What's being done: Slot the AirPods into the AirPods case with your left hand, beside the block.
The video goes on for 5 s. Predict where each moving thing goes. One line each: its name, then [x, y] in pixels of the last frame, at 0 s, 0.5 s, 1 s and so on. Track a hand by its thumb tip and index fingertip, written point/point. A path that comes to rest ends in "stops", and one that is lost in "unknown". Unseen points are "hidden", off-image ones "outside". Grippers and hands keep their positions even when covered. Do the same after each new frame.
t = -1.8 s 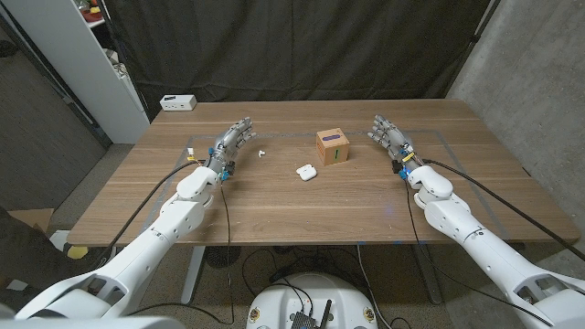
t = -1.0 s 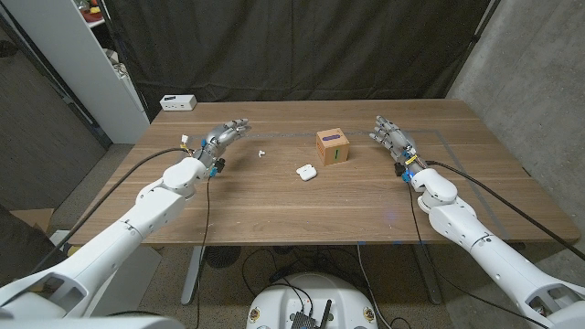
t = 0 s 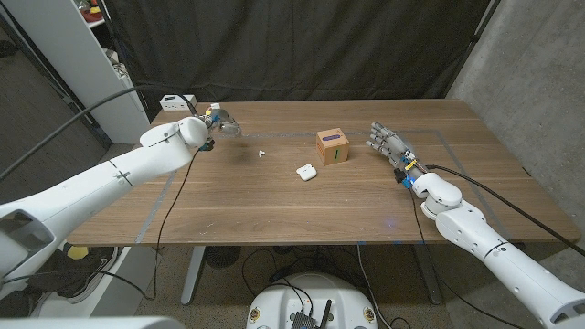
left robot hand: [235, 133]/[240, 134] [240, 130]/[244, 131] [245, 129]/[248, 130] [249, 137]/[252, 137] [253, 145]/[256, 143] [257, 152]/[260, 149] [259, 155]/[263, 150] stops
right robot hand: [380, 129]/[372, 123] [376, 131]/[367, 127] [373, 133]/[364, 131] [372, 133]/[363, 132] [371, 133]/[362, 133] [370, 133]/[361, 133] [371, 133]/[362, 135] [372, 134]/[362, 137] stops

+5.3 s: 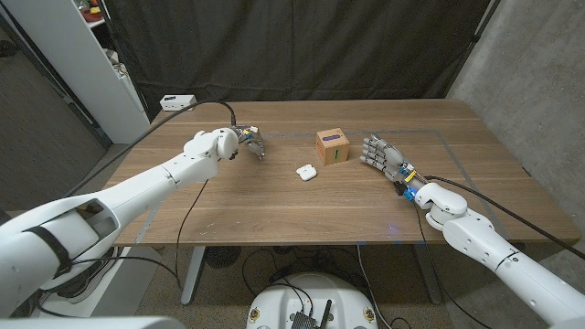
white AirPod earbud: [261, 155] [266, 153] [273, 155] [280, 158] [287, 161] [293, 162] [299, 163] [304, 164] stops
left robot hand: [261, 159]/[264, 154] [265, 156]/[269, 151] [272, 159]/[275, 154] [279, 162]/[282, 156] [286, 164]/[289, 159] [291, 165]/[295, 160] [297, 166]/[301, 160] [301, 167]/[306, 161] [302, 168]/[307, 163] stops
right robot hand: [374, 136]/[364, 140] [371, 137]/[360, 140] [375, 136]/[363, 138] [379, 135]/[367, 136] [383, 134]/[370, 133] [389, 136]/[376, 135] [394, 138]/[381, 137] [399, 140]/[386, 139] [400, 142]/[387, 141] stops

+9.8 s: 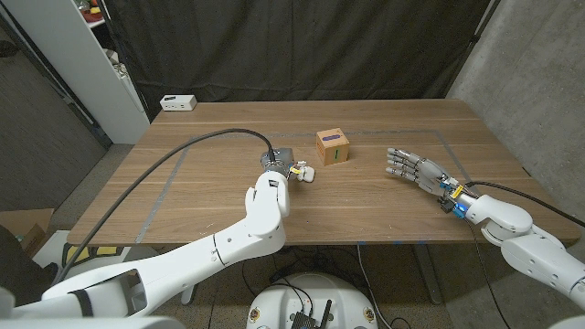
white AirPod earbud: [303, 172] [303, 172] hidden hidden hidden hidden hidden hidden hidden hidden [314, 172]
left robot hand: [300, 174]/[303, 168] [301, 175]/[304, 169] [303, 175]/[306, 169] [304, 176]/[307, 169] [305, 177]/[308, 170] [306, 178]/[309, 170] [310, 179]/[312, 170] [314, 180]/[314, 171] [317, 179]/[318, 170] [317, 178]/[317, 168] [320, 172]/[313, 160]

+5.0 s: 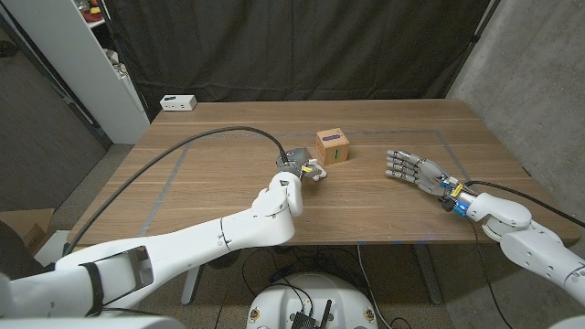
left robot hand: [320, 172]/[313, 160] [319, 169]/[311, 147] [318, 166]/[310, 134] [310, 167]/[307, 130] [303, 165]/[311, 135] [300, 163]/[315, 141] [302, 165]/[317, 149] [304, 169]/[318, 156] [303, 172]/[318, 162] [302, 179]/[316, 166] [301, 176]/[315, 166]

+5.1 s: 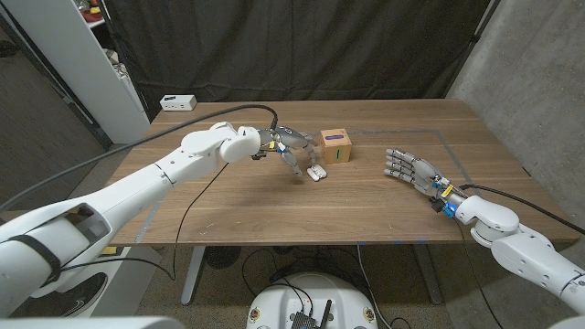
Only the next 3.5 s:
left robot hand: [301, 175]/[314, 166] [303, 178]/[315, 165] [307, 179]/[318, 167] [308, 179]/[319, 167] [309, 179]/[319, 168] [310, 180]/[321, 170] [309, 175]/[321, 161] [309, 171]/[321, 152]

